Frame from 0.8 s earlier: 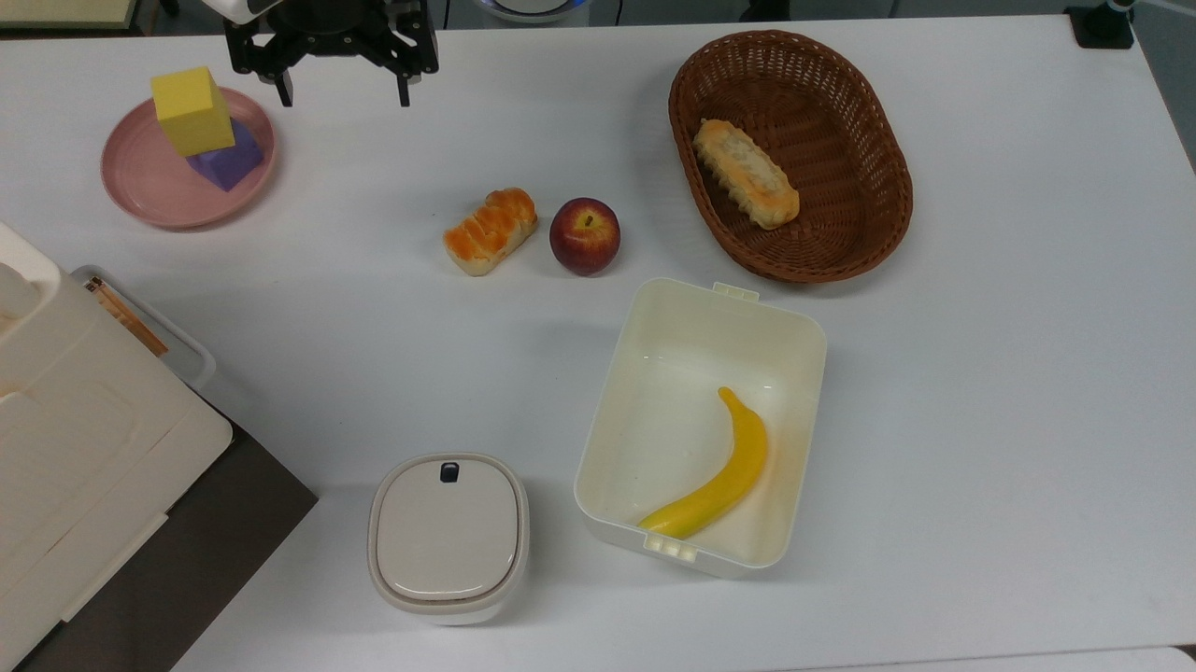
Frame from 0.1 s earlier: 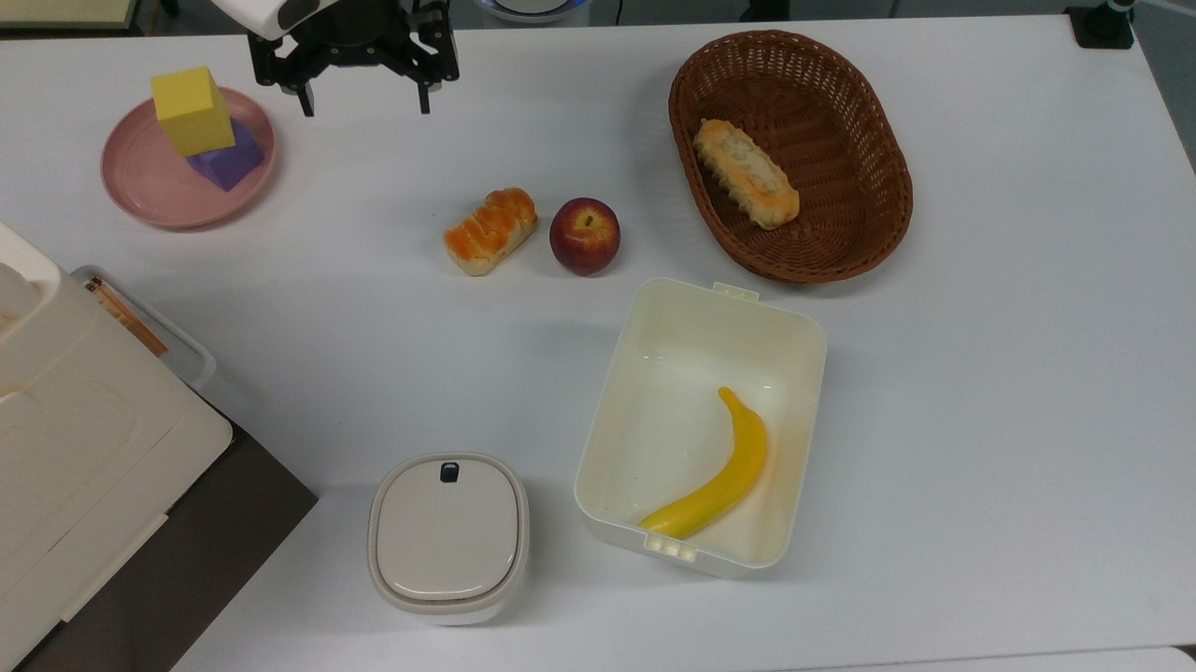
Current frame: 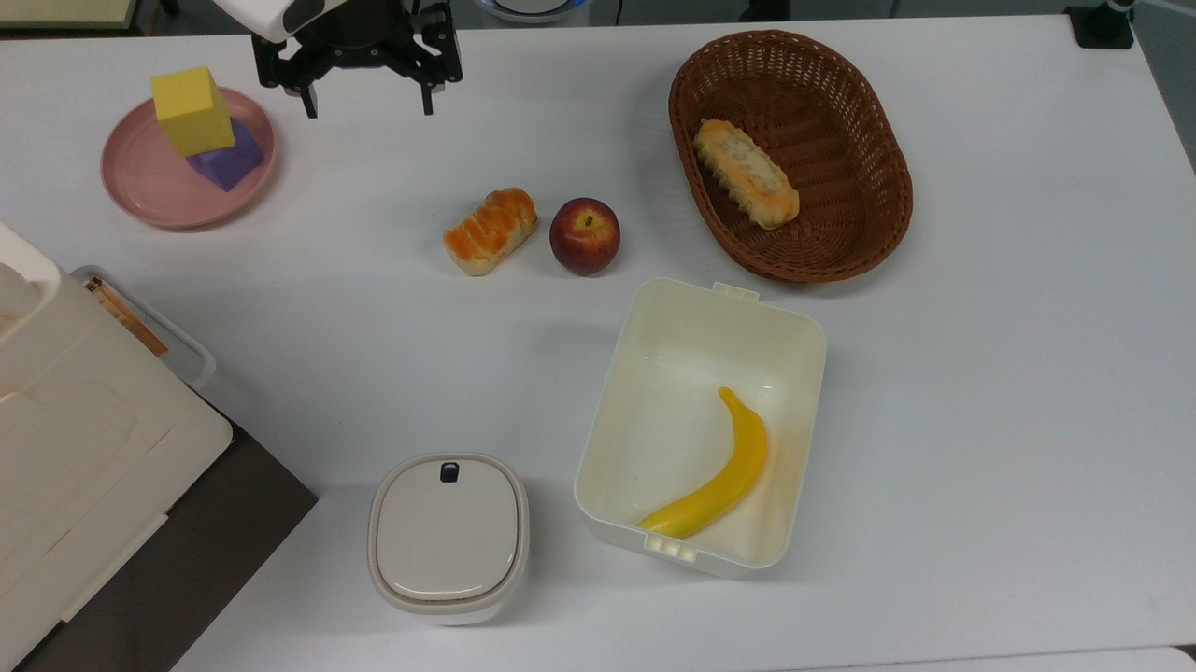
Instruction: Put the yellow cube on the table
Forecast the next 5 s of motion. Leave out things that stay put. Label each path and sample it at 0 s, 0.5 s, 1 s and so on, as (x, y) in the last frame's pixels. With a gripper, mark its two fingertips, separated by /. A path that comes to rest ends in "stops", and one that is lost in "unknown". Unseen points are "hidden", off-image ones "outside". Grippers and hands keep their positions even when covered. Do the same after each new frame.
yellow cube: (192, 110) (192, 110) (192, 110) (192, 110) (192, 110) (192, 110) (192, 110) (192, 110) (192, 111) (191, 116) (255, 154)
gripper: (317, 108)/(422, 105) (327, 113)/(431, 108) (338, 114)/(439, 108) (350, 111)/(450, 102) (310, 83)/(410, 71) (185, 37)/(279, 26) (142, 68)/(228, 55) (145, 102)/(226, 86) (156, 106)/(206, 96) (157, 106)/(199, 99) (207, 134)/(252, 127)

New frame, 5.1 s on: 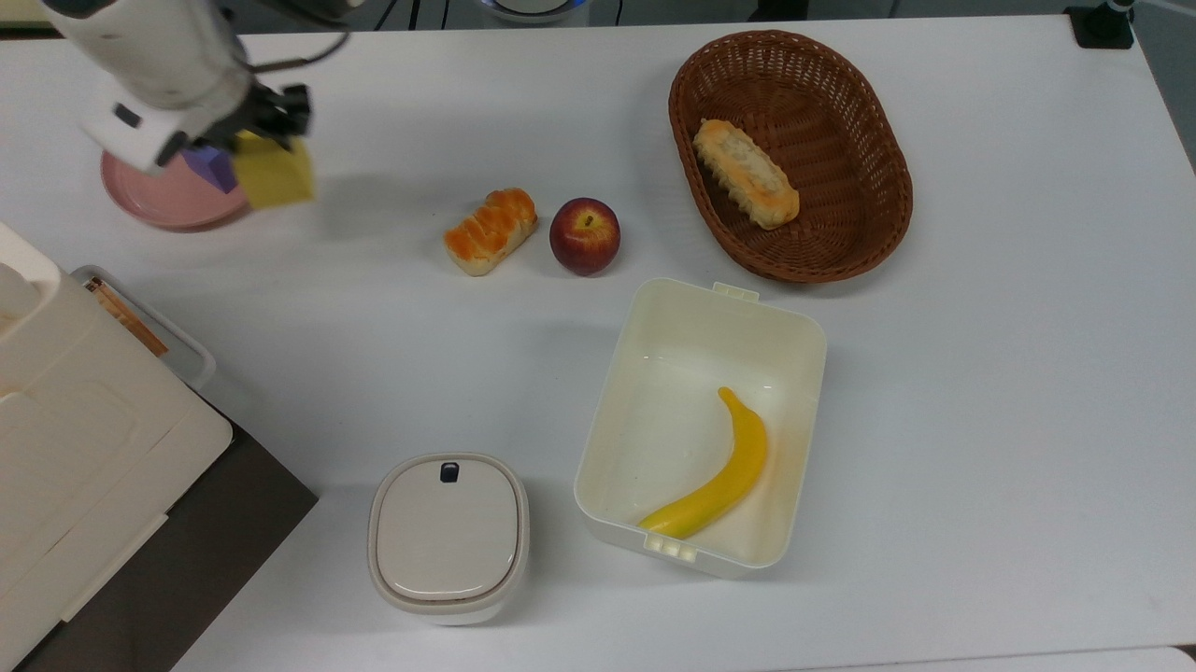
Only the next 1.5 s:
yellow cube: (273, 164) (376, 237) (486, 310) (553, 355)
gripper: (239, 148)/(283, 142) (347, 219)/(400, 218) (343, 207)/(439, 211) unknown

